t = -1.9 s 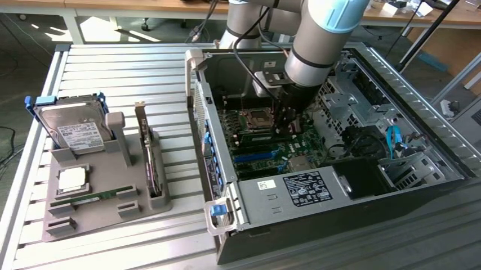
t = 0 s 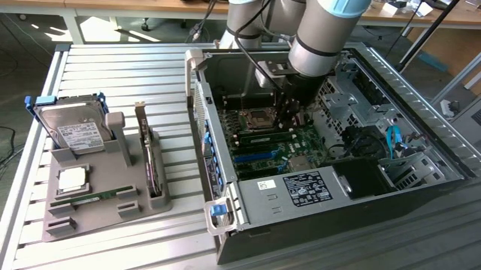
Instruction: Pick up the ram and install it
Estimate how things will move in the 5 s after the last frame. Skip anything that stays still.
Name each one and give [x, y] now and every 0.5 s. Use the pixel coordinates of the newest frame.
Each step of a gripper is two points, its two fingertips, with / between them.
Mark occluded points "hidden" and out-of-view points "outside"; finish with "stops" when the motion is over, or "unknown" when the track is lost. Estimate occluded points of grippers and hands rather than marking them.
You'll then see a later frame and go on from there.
gripper: [278, 125]/[279, 129] [281, 118]/[282, 122] [281, 118]/[282, 122] [281, 119]/[282, 120] [283, 120]/[283, 120] [290, 119]/[291, 119] [299, 118]/[299, 119] stops

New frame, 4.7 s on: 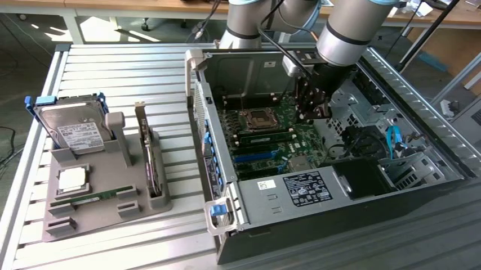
gripper: [299, 119]/[299, 119] [296, 122]/[296, 122] [295, 123]/[295, 123] [294, 125]/[294, 125] [292, 127]/[292, 127] [292, 128]/[292, 128] [292, 129]/[292, 129] [291, 130]/[291, 130] [291, 130]/[291, 130] [293, 127]/[293, 127] [294, 125]/[294, 125]

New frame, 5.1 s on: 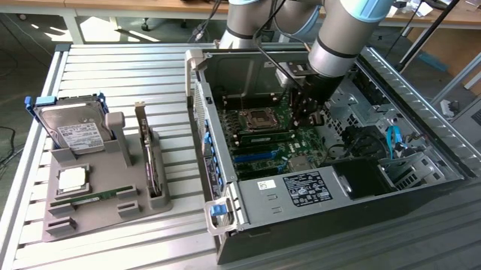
gripper: [293, 125]/[293, 125] [288, 126]/[288, 126] [280, 127]/[280, 127] [271, 128]/[271, 128] [266, 128]/[266, 129] [266, 130]/[266, 130] [265, 131]/[265, 131] stops

